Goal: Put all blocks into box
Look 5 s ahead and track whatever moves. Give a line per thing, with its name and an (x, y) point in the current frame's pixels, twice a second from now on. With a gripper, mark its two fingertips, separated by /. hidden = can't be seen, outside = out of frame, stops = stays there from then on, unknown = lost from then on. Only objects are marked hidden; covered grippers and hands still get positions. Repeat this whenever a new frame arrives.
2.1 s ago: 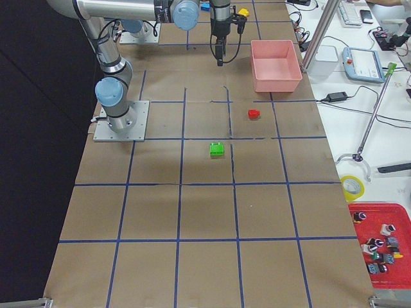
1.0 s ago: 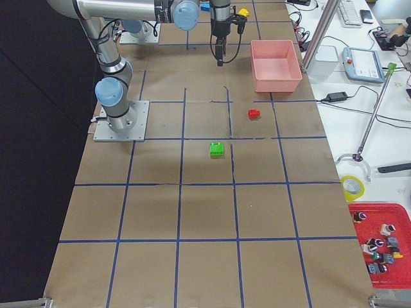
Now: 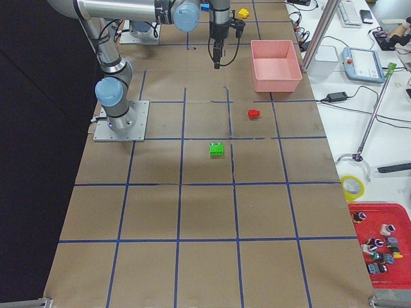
green block: (217, 150) (217, 150) (217, 150) (217, 150) (217, 150) (217, 150) (217, 150) (217, 150) (218, 150) (225, 138) (244, 101)
robot's left gripper: outside outside outside outside outside/(207, 3) (212, 3)/(208, 9) (212, 8)/(207, 13) (212, 9)/(208, 14) (212, 11)/(209, 14) (215, 6)/(212, 10) outside
robot's right gripper: (220, 59)/(217, 69) (224, 81)/(223, 93) (224, 108)/(224, 123) (226, 126)/(228, 142) (222, 133)/(224, 149) (217, 141)/(217, 157) (215, 142)/(215, 157) (215, 143)/(215, 158) (215, 146)/(216, 156) (220, 143)/(221, 153) (238, 108)/(242, 119)

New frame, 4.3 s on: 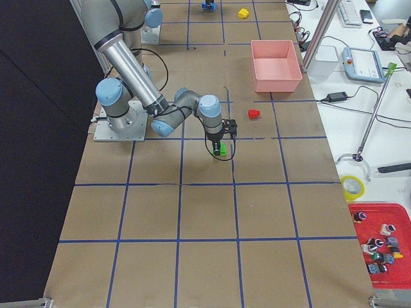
green block: (219, 150) (238, 113) (257, 76) (267, 62) (271, 66) (273, 67) (273, 67) hidden hidden (273, 67) (273, 67)
blue block: (209, 6) hidden hidden hidden hidden hidden hidden (272, 52) (268, 55) (263, 59) (261, 61)
robot's left gripper: (213, 9)/(210, 13) outside outside outside outside (258, 4)/(260, 9) (267, 33)/(270, 38) (268, 50)/(272, 56) (269, 42)/(274, 50) (268, 9)/(272, 16) outside
robot's right gripper: (217, 145)/(218, 155) (230, 125)/(232, 135) (253, 73)/(260, 82) (267, 46)/(275, 52) (267, 40)/(279, 49) (270, 43)/(283, 53) (267, 60)/(277, 73) (258, 82)/(265, 95) (251, 102)/(257, 114) (250, 108)/(255, 120) (251, 110)/(256, 122)

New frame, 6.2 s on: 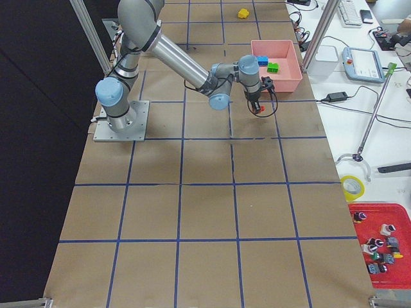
red block: (259, 108) (270, 81) (282, 54) hidden hidden hidden hidden hidden hidden hidden hidden
robot's left gripper: outside outside (244, 6)/(255, 8) (241, 13)/(253, 15) (238, 14)/(250, 17) (237, 15)/(248, 18) (237, 16)/(247, 18) (239, 17)/(246, 18) (241, 12)/(249, 13) outside outside
robot's right gripper: (255, 109)/(257, 114) (267, 86)/(269, 91) (278, 54)/(281, 58) (274, 47)/(279, 52) (271, 43)/(282, 54) (271, 44)/(282, 54) (249, 41)/(260, 52) (217, 43)/(223, 56) (208, 45)/(209, 58) stops

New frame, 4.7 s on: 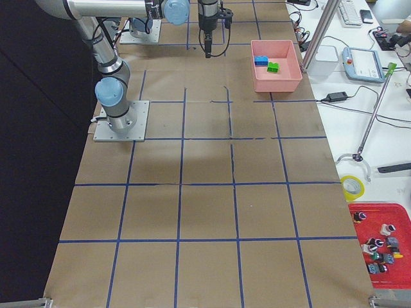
yellow block: hidden hidden (272, 15) (273, 39) (274, 59) (275, 59) stops
robot's left gripper: outside outside/(266, 2) (271, 21)/(277, 25) (272, 42)/(278, 46) (274, 43)/(282, 48) (270, 23)/(280, 29) outside/(261, 5) outside outside outside outside

